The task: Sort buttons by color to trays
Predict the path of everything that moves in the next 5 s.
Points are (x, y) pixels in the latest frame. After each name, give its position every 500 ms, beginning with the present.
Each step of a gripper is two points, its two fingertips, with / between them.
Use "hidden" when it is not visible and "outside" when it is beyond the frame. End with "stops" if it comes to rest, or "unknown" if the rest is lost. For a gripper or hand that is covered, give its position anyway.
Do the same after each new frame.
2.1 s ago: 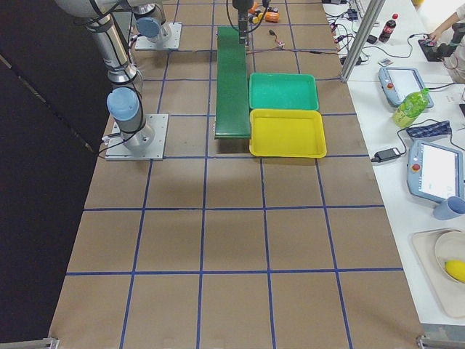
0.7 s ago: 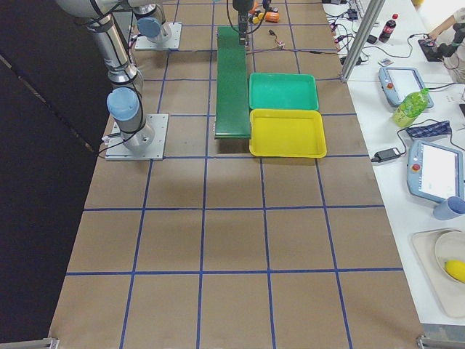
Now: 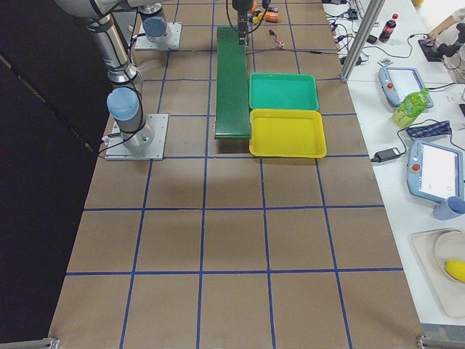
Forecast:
orange cylinder with white print: (271, 17) (271, 17) (271, 17) (271, 17) (271, 17) (271, 17) (270, 17) (262, 16) (255, 15) (247, 19) (238, 25)
robot's left gripper: outside outside outside/(265, 3) (272, 4)/(271, 12) (274, 10)/(272, 18) (273, 13)/(271, 21) (273, 16)/(272, 20) (272, 8)/(270, 12) (257, 13)/(254, 16) (246, 19)/(241, 22) (238, 25)/(232, 27)

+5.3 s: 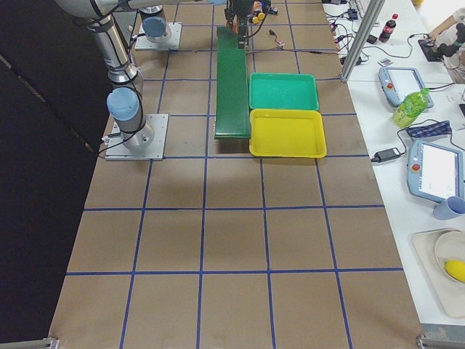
orange cylinder with white print: (233, 28) (233, 32) (231, 34) (230, 36) (229, 38) (229, 40) (229, 42) (229, 44) (230, 46) stops
robot's left gripper: (237, 27)/(231, 29) (237, 27)/(229, 29) (245, 14)/(235, 18) outside outside outside/(253, 3) (258, 2)/(254, 9) (257, 2)/(252, 9) (256, 3)/(252, 10) stops

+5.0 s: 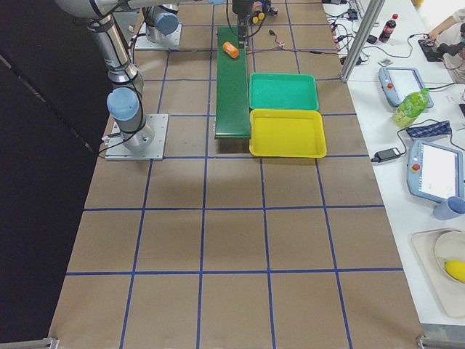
orange cylinder with white print: (230, 49) (231, 51) (231, 53) (231, 55) (232, 58) (232, 60) (232, 63) (232, 65) (232, 67) (232, 70) (232, 72)
plain orange cylinder: hidden hidden hidden hidden (232, 25) (232, 29) (231, 32) (230, 36) (231, 38) (231, 40) (231, 42)
robot's left gripper: (254, 5)/(249, 12) outside/(252, 4) outside (243, 14)/(244, 21) (235, 21)/(234, 28) (231, 22)/(231, 29) (239, 4)/(240, 12) outside (244, 2)/(241, 8) (244, 6)/(241, 12) (243, 10)/(242, 12)

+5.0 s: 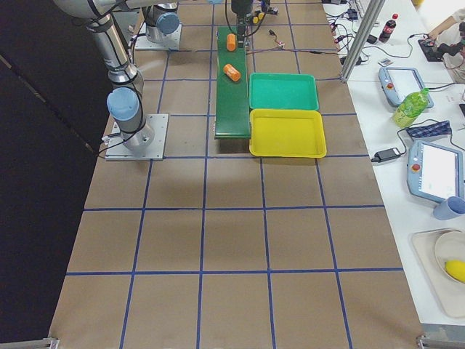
orange cylinder with white print: (232, 72) (232, 75) (232, 78) (232, 81) (232, 83) (232, 86) (232, 88) (232, 91) (232, 94) (232, 97) (232, 100)
plain orange cylinder: (231, 42) (231, 44) (231, 47) (231, 49) (231, 51) (231, 53) (231, 56) (231, 58) (231, 61) (231, 63) (231, 66)
robot's left gripper: (243, 10)/(242, 13) (246, 4)/(245, 7) (245, 7)/(245, 10) (239, 18)/(239, 21) (235, 23)/(235, 26) (237, 16)/(237, 24) outside/(251, 6) outside/(263, 2) outside/(272, 5) (273, 4)/(270, 11) (271, 10)/(269, 14)

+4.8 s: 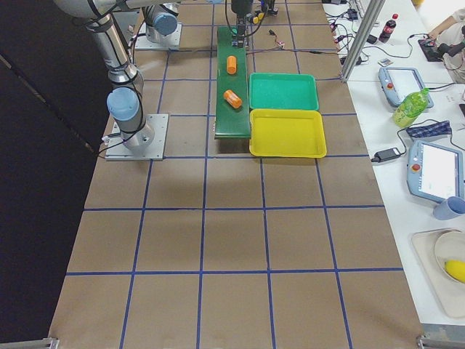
orange cylinder with white print: (232, 99) (232, 102) (233, 104) (233, 107) (233, 110) (233, 113) (233, 116) (233, 119) (233, 122) (233, 125) (234, 139)
plain orange cylinder: (231, 65) (231, 67) (231, 70) (231, 72) (232, 75) (232, 77) (232, 80) (232, 82) (232, 85) (232, 88) (232, 90)
green push button: (234, 37) (234, 39) (234, 42) (234, 44) (235, 46) (235, 48) (235, 50) (235, 52) (235, 55) (235, 57) (235, 59)
dark push button: (272, 10) (268, 8) (264, 6) (252, 15) (240, 25) (235, 30) (235, 33) (235, 35) (235, 38) (235, 40) (235, 42)
robot's left gripper: (271, 8)/(269, 14) (270, 6)/(269, 9) (262, 4)/(262, 7) (241, 17)/(242, 20) (233, 25)/(233, 29) (235, 23)/(236, 30) (251, 2)/(251, 9) outside outside/(257, 3) (262, 8)/(254, 11) (261, 12)/(254, 15)

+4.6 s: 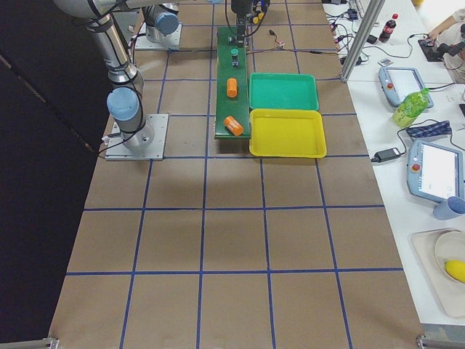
orange cylinder with white print: (233, 126) (234, 141) (236, 156) (242, 166) (248, 169) (250, 169) stops
plain orange cylinder: (232, 88) (232, 91) (232, 93) (232, 96) (232, 99) (232, 102) (232, 104) (232, 107) (232, 111) (232, 114) (232, 117)
green push button: (235, 57) (235, 60) (235, 62) (235, 65) (235, 67) (235, 70) (235, 72) (235, 75) (235, 77) (235, 80) (236, 83)
dark push button: (235, 40) (235, 42) (235, 45) (235, 47) (235, 50) (235, 52) (235, 54) (236, 56) (236, 58) (236, 61) hidden
yellow push button: (259, 15) hidden hidden hidden (249, 12) (242, 19) (234, 27) (231, 31) (231, 33) (231, 35) hidden
robot's left gripper: (262, 9)/(254, 12) (261, 13)/(254, 15) (261, 8)/(257, 10) (257, 3)/(256, 5) (240, 13)/(242, 17) (229, 21)/(232, 25) (228, 22)/(233, 27) (242, 5)/(246, 12) outside/(250, 2) (252, 4)/(246, 9) (251, 14)/(244, 18)
robot's right gripper: (241, 34)/(240, 47) (241, 34)/(240, 47) (241, 34)/(240, 47) (241, 34)/(240, 47) (241, 34)/(240, 47) (241, 34)/(240, 47) (241, 34)/(240, 47) (241, 34)/(240, 47) (242, 35)/(242, 48) (241, 52)/(241, 65) (241, 69)/(241, 82)

